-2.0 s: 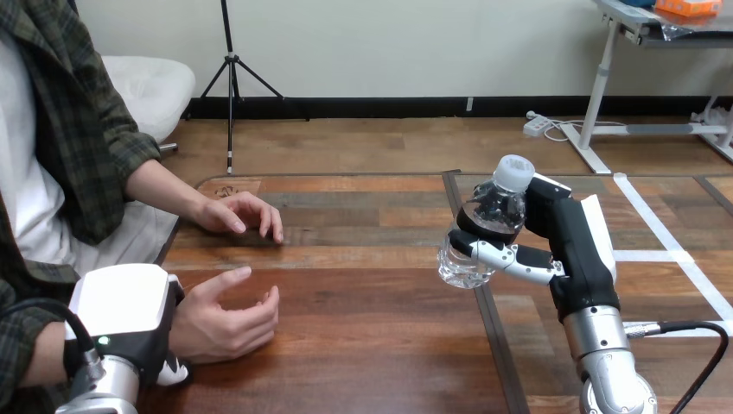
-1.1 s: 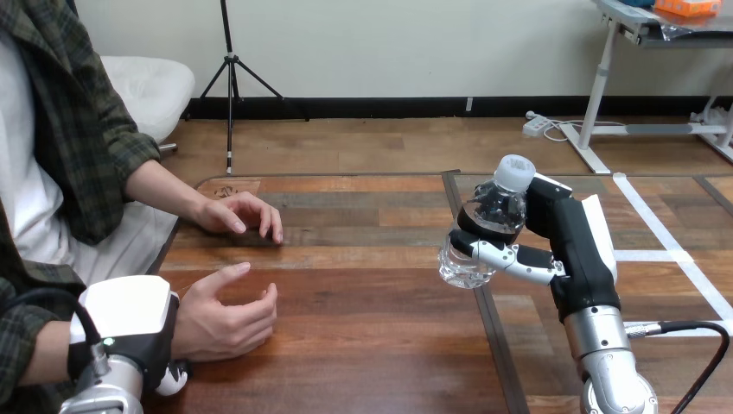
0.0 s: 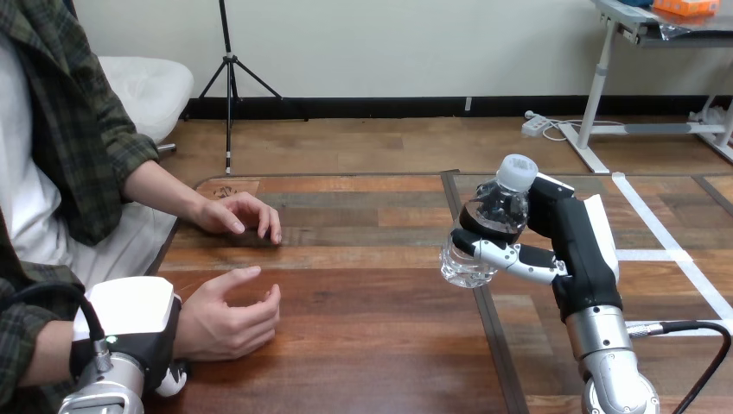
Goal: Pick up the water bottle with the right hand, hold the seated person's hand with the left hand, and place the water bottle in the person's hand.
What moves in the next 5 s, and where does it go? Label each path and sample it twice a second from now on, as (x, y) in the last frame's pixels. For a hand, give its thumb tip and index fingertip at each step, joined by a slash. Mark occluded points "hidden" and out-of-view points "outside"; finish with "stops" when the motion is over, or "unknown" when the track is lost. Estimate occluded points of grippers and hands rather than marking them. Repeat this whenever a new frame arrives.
left robot hand: (183, 371)/(172, 302) (184, 369)/(174, 302) (186, 369)/(176, 302) (187, 369)/(180, 303) (189, 369)/(183, 304) (192, 368)/(186, 304) stops
human hand on the right: (259, 270)/(277, 285) (270, 274)/(282, 285) (289, 280)/(297, 282) (304, 282)/(313, 285) (311, 281)/(322, 286) (310, 277)/(320, 285) (309, 276)/(320, 284) (304, 272)/(317, 283) (301, 270)/(313, 281) stops

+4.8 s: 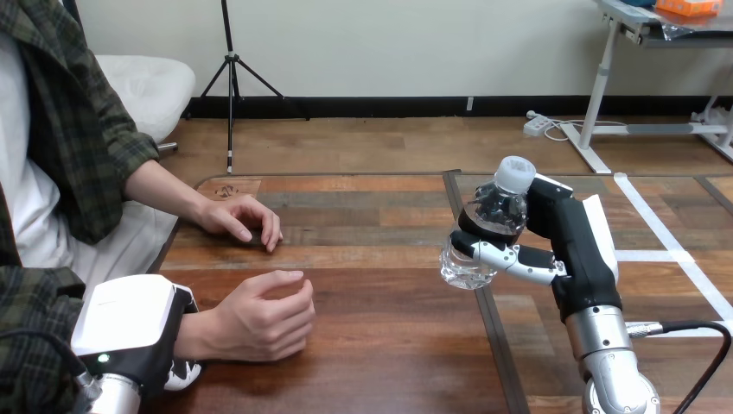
clear water bottle with black band: (486, 225) (486, 225) (485, 226) (485, 226) (484, 226) (484, 226) (484, 221) (483, 214) (481, 209) stops
left robot hand: (197, 366)/(191, 303) (197, 366)/(191, 303) (197, 365)/(191, 303) (198, 365)/(191, 303) (200, 364)/(192, 303) (206, 364)/(197, 302) (221, 366)/(208, 299) (237, 359)/(221, 291) (253, 349)/(235, 280) (264, 343)/(244, 274) (274, 339)/(252, 269)
right robot hand: (451, 237)/(480, 192) (451, 238)/(480, 192) (451, 238)/(479, 193) (450, 238)/(479, 193) (450, 238)/(479, 193) (450, 238)/(479, 193) (449, 234)/(477, 188) (447, 229)/(475, 181) (446, 225)/(473, 176) stops
human hand on the right: (302, 274)/(308, 280) (301, 273)/(307, 279) (299, 271)/(304, 276) (297, 269)/(302, 274) (296, 268)/(302, 274) (295, 266)/(304, 273) (298, 261)/(310, 269) (305, 249)/(319, 258) (313, 232)/(330, 242) (324, 223)/(340, 233) (334, 216)/(349, 226)

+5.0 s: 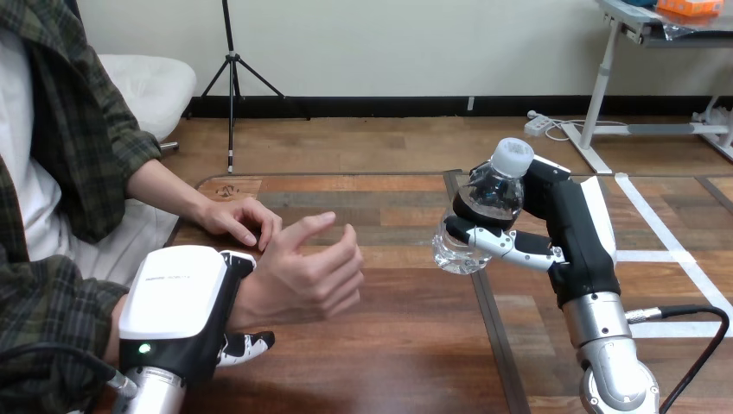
clear water bottle with black band: (481, 208) (478, 209) (474, 210) (470, 211) (466, 212) stops
left robot hand: (274, 339)/(252, 269) (279, 339)/(258, 268) (284, 339)/(263, 268) (293, 338)/(273, 265) (303, 337)/(283, 263) (309, 336)/(290, 262) (310, 336)/(291, 262) (310, 335)/(291, 262) (311, 333)/(293, 260) (314, 332)/(296, 258) (316, 332)/(299, 258)
right robot hand: (446, 224)/(473, 175) (443, 225)/(469, 176) (441, 226)/(465, 176) (437, 227)/(461, 177) (433, 227)/(456, 177) stops
human hand on the right: (334, 216)/(349, 226) (341, 218)/(356, 228) (348, 220)/(362, 229) (360, 220)/(373, 228) (372, 220)/(385, 227) (381, 220)/(394, 227) (384, 220)/(399, 228) (386, 221)/(402, 230) (388, 221)/(409, 234) (394, 222)/(428, 246) (399, 220)/(439, 257)

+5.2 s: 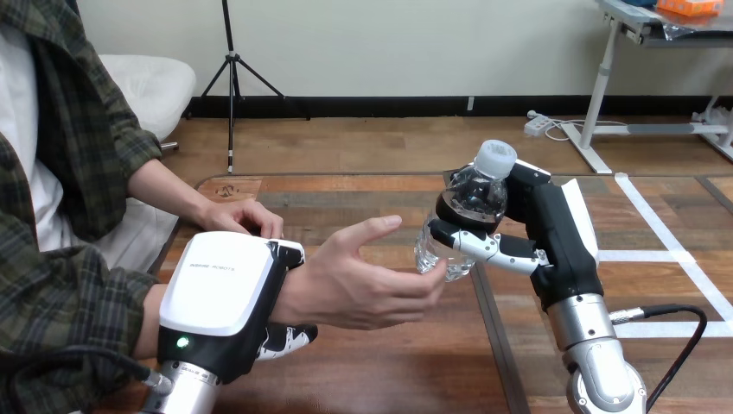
clear water bottle with black band: (463, 213) (464, 212) (462, 209) (458, 205) (452, 204) (443, 212) (440, 218) (433, 224) (423, 230) (419, 237) (416, 241)
left robot hand: (316, 332)/(300, 257) (318, 332)/(301, 257) (320, 332)/(303, 258) (323, 333)/(307, 260) (326, 334)/(310, 261) (328, 336)/(313, 262) (329, 336)/(313, 263) (331, 338)/(314, 264) (331, 339)/(315, 266) stops
right robot hand: (429, 228)/(451, 177) (431, 226)/(452, 176) (427, 225)/(450, 173) (422, 223)/(445, 168) (416, 225)/(438, 166) (406, 239)/(427, 178) (403, 248)/(423, 185) (396, 259)/(413, 192) (386, 267)/(401, 200) (382, 277)/(394, 208) (378, 283)/(389, 213)
human hand on the right: (401, 220)/(443, 262) (403, 220)/(449, 267) (404, 218)/(456, 268) (405, 215)/(461, 268) (405, 212)/(465, 269) (404, 207)/(465, 271) (402, 206)/(462, 275) (398, 208)/(461, 282) (388, 204)/(460, 288) (391, 210)/(449, 291) (389, 214)/(442, 293)

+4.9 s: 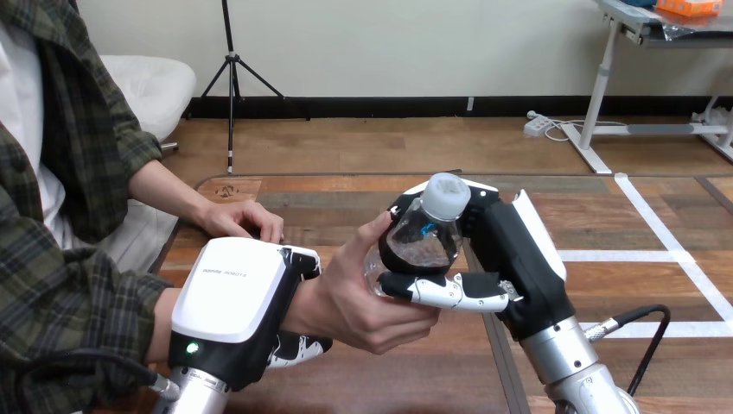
clear water bottle with black band: (416, 241) (415, 242) (413, 242) (412, 242) (411, 242) (410, 242) (404, 236) stops
right robot hand: (378, 282)/(389, 213) (376, 283)/(387, 214) (374, 283)/(385, 214) (372, 284)/(383, 215) (371, 285)/(381, 215) (370, 285)/(380, 215) (368, 287)/(371, 190) (370, 285)/(390, 145) (370, 287)/(393, 138) (369, 291)/(391, 140) (368, 294)/(389, 143)
human hand on the right: (389, 214)/(442, 293) (389, 217)/(440, 293) (388, 220)/(438, 294) (387, 222)/(436, 294) (386, 222)/(435, 294) (385, 222)/(434, 294) (384, 216)/(429, 286) (380, 212)/(428, 279) stops

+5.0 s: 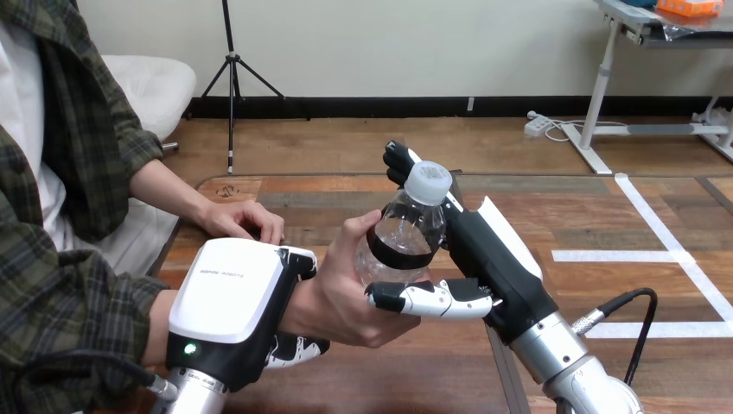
clear water bottle with black band: (400, 232) (400, 233) (400, 233) (400, 235) (401, 240) (405, 252) (414, 269) (431, 284) (420, 293) (386, 299) (366, 303)
left robot hand: (329, 343)/(313, 270) (329, 344)/(313, 270) (329, 344)/(313, 271) (329, 346)/(312, 272) (331, 351)/(313, 276) (341, 361)/(322, 278) (363, 374)/(351, 257) (392, 382)/(364, 217) (402, 363)/(360, 189) (399, 327)/(357, 172) (397, 305)/(355, 161)
right robot hand: (368, 294)/(389, 143) (392, 266)/(431, 128) (416, 239)/(473, 113) (448, 221)/(504, 113) (476, 211)/(523, 116) (482, 212)/(526, 116) (476, 215)/(520, 117) (472, 216)/(515, 118) (469, 217)/(511, 120) (467, 219)/(503, 123) (465, 221)/(498, 125)
human hand on the right: (380, 213)/(428, 276) (380, 213)/(428, 274) (379, 214)/(428, 273) (379, 216)/(428, 274) (380, 221)/(428, 279) (384, 233)/(433, 291) (393, 247)/(442, 306) (409, 260)/(456, 320) (401, 270)/(442, 324) (371, 279)/(407, 323) (354, 285)/(386, 323)

